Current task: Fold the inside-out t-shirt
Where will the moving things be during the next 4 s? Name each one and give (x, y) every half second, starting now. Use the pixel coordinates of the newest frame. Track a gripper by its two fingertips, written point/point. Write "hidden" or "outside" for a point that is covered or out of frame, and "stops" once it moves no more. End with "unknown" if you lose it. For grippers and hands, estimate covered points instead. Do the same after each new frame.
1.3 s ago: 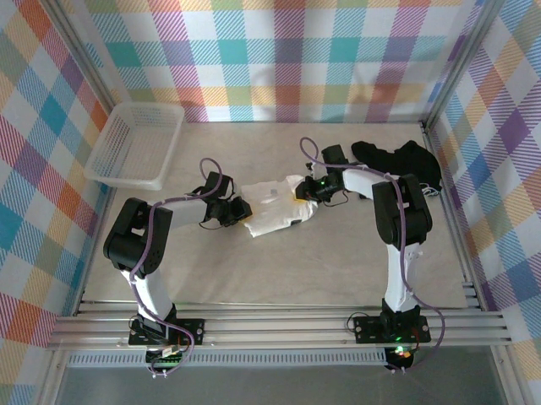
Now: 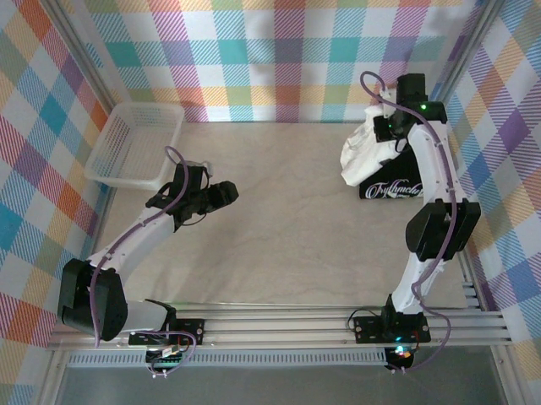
white t-shirt: (379, 145) (393, 169) stops
robot's left gripper: (219, 199)/(234, 192) (220, 200)/(234, 193) (216, 203)/(231, 197) (184, 203)/(209, 194) (147, 219)/(177, 204) (158, 210)/(187, 203) (169, 203)/(197, 200) stops
robot's right gripper: (383, 131)/(385, 131) (408, 158)/(420, 157) (412, 157)/(443, 152) (380, 152)/(415, 150) (365, 201)/(396, 205) (359, 204)/(388, 208) (361, 197)/(390, 199) stops

